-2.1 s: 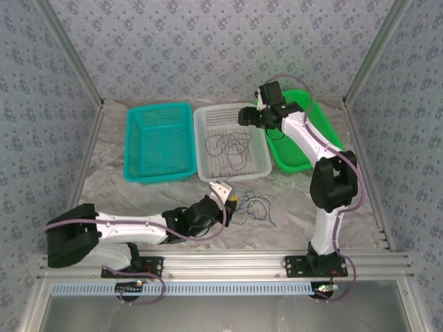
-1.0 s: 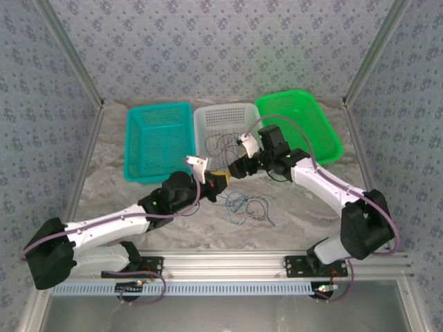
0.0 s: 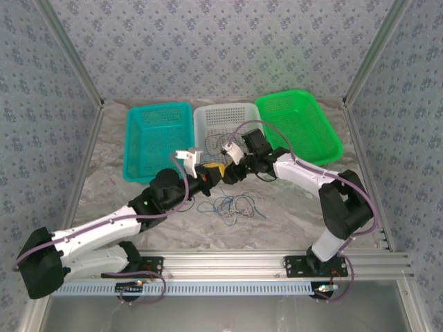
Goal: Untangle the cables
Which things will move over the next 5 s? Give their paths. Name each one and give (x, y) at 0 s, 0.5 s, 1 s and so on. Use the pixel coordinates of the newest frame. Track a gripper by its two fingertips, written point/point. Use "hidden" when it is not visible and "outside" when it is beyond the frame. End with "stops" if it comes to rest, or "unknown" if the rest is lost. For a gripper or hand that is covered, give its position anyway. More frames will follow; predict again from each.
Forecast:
blue cable: (222, 192) (217, 190) (211, 191) (207, 194) (209, 191) (210, 187) (212, 182) (214, 176) (208, 167) (202, 158) (202, 155)
blue cable: (221, 210) (217, 210) (213, 210) (210, 211) (210, 211) (210, 211) (215, 212) (223, 213) (226, 219) stops
white cable: (239, 208) (233, 210) (228, 212) (226, 212) (226, 212) (226, 212) (229, 214) (234, 216) (240, 222) stops
black cable: (242, 206) (236, 207) (230, 207) (227, 207) (227, 207) (227, 207) (230, 208) (234, 210) (240, 216) stops
robot's left gripper: (223, 166)/(223, 166) (216, 166)/(216, 166) (205, 168)/(205, 168) (207, 172)/(207, 172) (211, 170)/(211, 170) (217, 165)/(217, 166) (220, 166)/(220, 166) (210, 148)/(210, 148) (197, 131)/(197, 131) (187, 121)/(187, 121) (189, 116)/(189, 116)
robot's right gripper: (221, 176)/(227, 168) (227, 162)/(228, 161) (233, 146)/(234, 146) (228, 148)/(243, 145) (238, 171)/(251, 164) (219, 200)/(232, 187) (211, 197)/(223, 187) (223, 204)/(233, 199) (234, 208)/(247, 203) (235, 209)/(253, 202) (233, 203)/(254, 193)

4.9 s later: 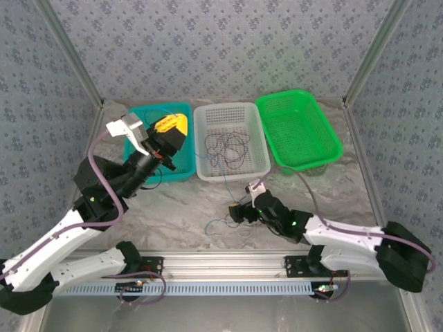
blue cable: (199, 155) (213, 156) (212, 154) (210, 149) (204, 154) (208, 155) (237, 154) (294, 135) (311, 122) (305, 127) (297, 135)
robot's left gripper: (184, 117)/(184, 117) (203, 116)/(203, 116) (207, 117)/(207, 117) (203, 118)/(203, 118) (198, 120)/(198, 120) (199, 126)/(200, 126) (191, 124)/(206, 130) (182, 140)/(203, 147) (182, 163)/(201, 168) (183, 176)/(201, 179) (192, 188)/(210, 192)
robot's right gripper: (232, 205)/(253, 195) (235, 199)/(256, 185) (219, 194)/(237, 179) (222, 174)/(223, 174) (206, 177)/(206, 177) (214, 171)/(215, 171) (265, 155)/(266, 155) (300, 122)/(301, 122) (307, 103)/(308, 103) (304, 109)/(305, 109) (296, 121)/(308, 125)

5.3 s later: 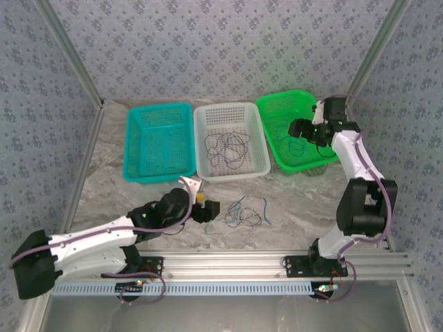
blue cable: (227, 221) (227, 221) (227, 221) (232, 214) (234, 210) (236, 204) (248, 188) (273, 167) (299, 145) (296, 144) (293, 143)
robot's left gripper: (203, 197)/(219, 202) (223, 205)/(235, 212) (232, 209)/(239, 213) (235, 203)/(235, 203) (235, 198)/(235, 198) (236, 192)/(236, 192) (220, 184)/(230, 190) (215, 185)/(231, 193) (214, 189)/(233, 198) stops
robot's right gripper: (292, 130)/(309, 136) (281, 153)/(300, 157) (276, 162)/(295, 165) (263, 177)/(281, 175) (244, 197)/(260, 188) (242, 193)/(248, 189) (261, 179)/(261, 179) (289, 158)/(289, 158) (316, 133)/(316, 133) (308, 129)/(308, 130) (300, 127)/(316, 131)

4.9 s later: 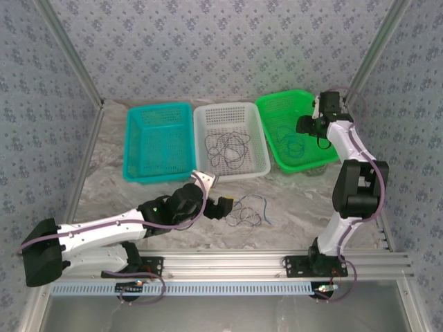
white cable: (243, 221) (243, 221) (243, 221) (243, 221) (243, 221) (244, 218) (243, 207) (242, 201) stops
black cable: (243, 217) (243, 217) (243, 217) (243, 217) (243, 217) (243, 217) (242, 213) (242, 209) (242, 207) stops
robot's left gripper: (212, 189)/(231, 198) (213, 192)/(232, 202) (211, 193)/(231, 200) (207, 188)/(227, 195) (198, 188)/(221, 194) (197, 188)/(220, 194) (200, 190)/(223, 198) (207, 190)/(229, 200) (212, 187)/(230, 200) (237, 191)/(251, 209) (248, 193)/(262, 210)
robot's right gripper: (301, 127)/(316, 130) (290, 130)/(307, 132) (257, 183)/(271, 181) (239, 200)/(250, 197) (239, 202)/(248, 200) (246, 200)/(247, 200) (245, 188)/(246, 188) (246, 183)/(247, 183) (246, 185)/(247, 185) (243, 183)/(243, 183) (250, 183)/(250, 183)

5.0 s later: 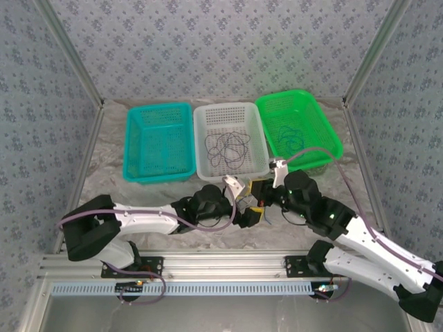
white cable: (243, 199) (249, 186) (255, 178) (262, 177) (249, 175) (244, 178) (244, 182) (242, 184) (240, 183) (237, 182) (234, 182)
robot's left gripper: (248, 193)/(262, 210) (234, 201)/(251, 214) (226, 200)/(244, 212) (216, 193)/(235, 207) (197, 174)/(217, 187) (208, 165)/(225, 179) (227, 167)/(239, 180) (236, 169)/(236, 170) (230, 167)/(230, 167) (223, 167)/(223, 167) (224, 168)/(224, 168)
robot's right gripper: (250, 183)/(250, 183) (259, 167)/(260, 167) (280, 161)/(280, 161) (274, 159)/(275, 159) (256, 159)/(257, 159) (250, 164)/(250, 164) (248, 165)/(249, 165) (251, 169)/(252, 169) (255, 187)/(274, 184) (256, 197)/(270, 197) (250, 200)/(264, 202)

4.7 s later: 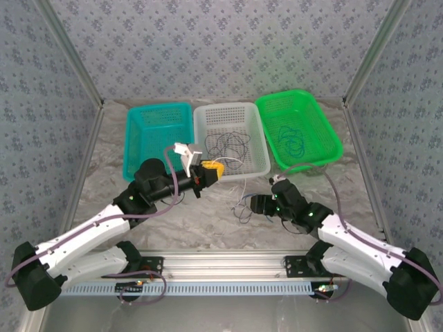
white cable: (235, 181) (231, 181) (217, 175) (221, 173) (222, 174) (222, 177) (221, 179) (220, 179) (220, 177) (219, 168) (214, 159)
robot's left gripper: (223, 167)/(223, 167) (222, 168)/(222, 168) (207, 149)/(207, 149) (210, 151)/(210, 152) (216, 151)/(216, 152) (217, 150)/(218, 151) (218, 149)/(219, 150) (221, 149)/(221, 150) (221, 148)/(222, 149) (213, 142)/(214, 143) (203, 133)/(204, 134)
robot's right gripper: (253, 201)/(268, 201) (256, 206)/(260, 206) (257, 206)/(263, 208) (254, 186)/(270, 188) (241, 182)/(257, 181) (232, 182)/(248, 180) (226, 181)/(242, 179) (224, 182)/(239, 181) (224, 185)/(237, 184) (225, 189)/(238, 189) (230, 197)/(242, 196)

